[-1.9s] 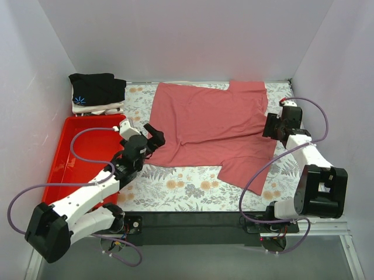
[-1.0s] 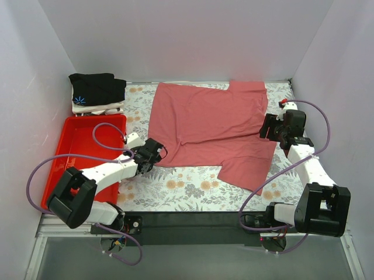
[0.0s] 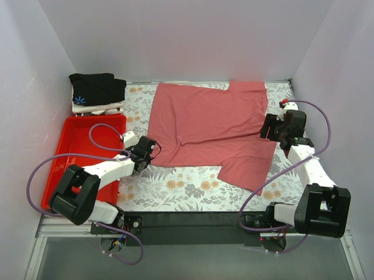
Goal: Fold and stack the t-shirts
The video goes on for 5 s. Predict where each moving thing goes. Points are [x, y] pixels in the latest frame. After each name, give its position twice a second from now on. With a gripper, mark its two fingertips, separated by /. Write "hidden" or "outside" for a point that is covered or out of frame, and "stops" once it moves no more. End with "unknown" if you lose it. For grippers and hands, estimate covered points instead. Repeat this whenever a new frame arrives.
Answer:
robot's left gripper: [142, 160]/[144, 158] [143, 154]/[145, 153] [144, 155]/[146, 154] [147, 156]/[149, 155] [148, 156]/[149, 155] [148, 156]/[150, 155] [147, 156]/[149, 155] [148, 156]/[150, 155] [147, 154]/[149, 153] [144, 157]/[146, 156] [144, 151]/[146, 150]
robot's right gripper: [261, 130]/[274, 132] [241, 138]/[253, 137] [242, 163]/[256, 163] [240, 180]/[254, 181] [241, 187]/[255, 189] [240, 185]/[253, 188] [245, 187]/[250, 188] [244, 179]/[246, 179] [248, 179]/[250, 179] [244, 185]/[246, 185] [251, 172]/[253, 172]

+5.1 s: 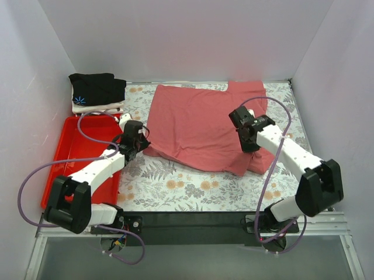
salmon-red t-shirt: [210, 128] [211, 121] [210, 119] stops
robot's left gripper: [145, 142]/[146, 141] [148, 125]/[149, 124] [148, 117]/[150, 116] [148, 111]/[150, 110] [135, 121]/[151, 115] [140, 136]/[155, 129] [149, 132]/[163, 125] [149, 136]/[163, 129] [146, 135]/[160, 129] [144, 134]/[159, 127] [165, 126]/[180, 121]
robot's right gripper: [251, 150]/[253, 150] [256, 127]/[257, 127] [255, 117]/[256, 117] [254, 112]/[256, 111] [253, 126]/[268, 123] [261, 142]/[275, 144] [264, 143]/[271, 146] [270, 144]/[272, 144] [279, 134]/[280, 134] [274, 130]/[285, 131] [253, 136]/[261, 137]

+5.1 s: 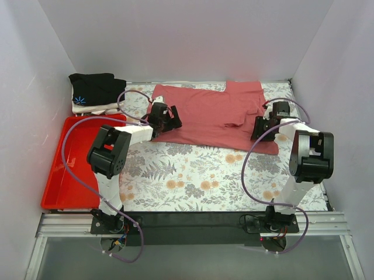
salmon-red t-shirt: [210, 117] [198, 120] [197, 125] stops
robot's left gripper: [165, 127]/[180, 123] [154, 134]/[169, 128] [148, 139]/[163, 132] [165, 140]/[182, 136] [200, 135]/[218, 137] [211, 137]/[228, 139] [214, 132]/[231, 133] [198, 123]/[215, 122] [202, 119]/[214, 118] [206, 121]/[215, 121] [209, 122]/[211, 122]
robot's right gripper: [251, 138]/[258, 139] [236, 140]/[244, 140] [241, 150]/[250, 149] [237, 126]/[246, 126] [235, 132]/[243, 132] [235, 136]/[243, 136] stops

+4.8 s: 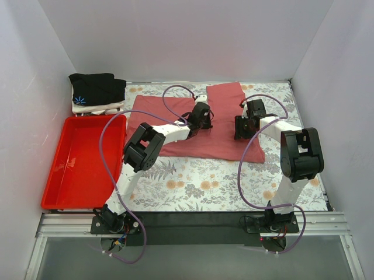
salmon-red t-shirt: [197, 125] [197, 125] [197, 125] [197, 126] [199, 129] [200, 132] [201, 135] [203, 139] [203, 143] stops
robot's left gripper: [209, 122]/[211, 122] [195, 117]/[211, 118] [171, 116]/[189, 115] [161, 144]/[178, 141] [165, 152]/[182, 147] [167, 156]/[184, 152] [167, 158]/[183, 153] [173, 162]/[189, 158] [168, 161]/[188, 159] [145, 117]/[163, 110] [137, 111]/[153, 104]
robot's right gripper: [235, 138]/[243, 138] [235, 138]/[243, 137] [233, 136]/[241, 135] [233, 147]/[241, 146] [237, 149]/[245, 148] [238, 152]/[247, 151] [237, 156]/[246, 156] [232, 163]/[244, 163] [229, 146]/[243, 145] [226, 142]/[239, 140] [229, 150]/[242, 148]

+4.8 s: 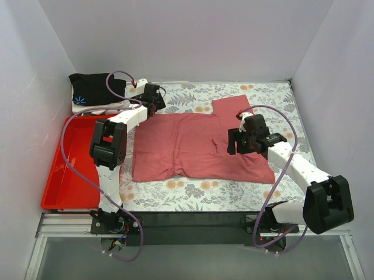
robot's left gripper: [141, 112]/[157, 105] [134, 113]/[149, 105] [135, 118]/[149, 112] [138, 118]/[143, 116] [140, 117]/[142, 117] [141, 118]/[143, 117] [141, 118]/[143, 117] [141, 117]/[142, 117] [141, 114]/[142, 113] stops
robot's right gripper: [228, 150]/[241, 148] [229, 153]/[242, 151] [228, 156]/[241, 154] [229, 158]/[241, 155] [225, 117]/[239, 116] [235, 99]/[246, 98] [239, 97]/[250, 96] [241, 97]/[244, 96] [243, 97]/[244, 97] [243, 89]/[245, 89] [248, 100]/[249, 100]

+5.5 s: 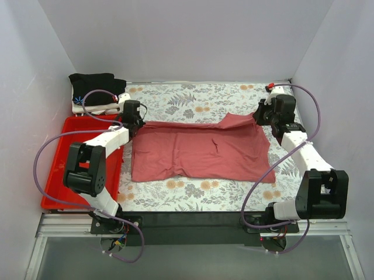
salmon-red t-shirt: [203, 150] [203, 154] [203, 157] stops
robot's left gripper: [136, 122]/[137, 121] [134, 132]/[136, 131] [133, 142]/[136, 140] [133, 147]/[152, 138] [139, 148]/[157, 141] [137, 148]/[156, 142] stops
robot's right gripper: [253, 115]/[255, 115] [259, 123]/[260, 123] [260, 137]/[261, 137] [258, 138]/[269, 138] [232, 139]/[240, 138] [225, 139]/[233, 137] [225, 139]/[228, 138] [225, 141]/[226, 141] [224, 166]/[226, 165] [218, 170]/[226, 167] [234, 159]/[245, 159]

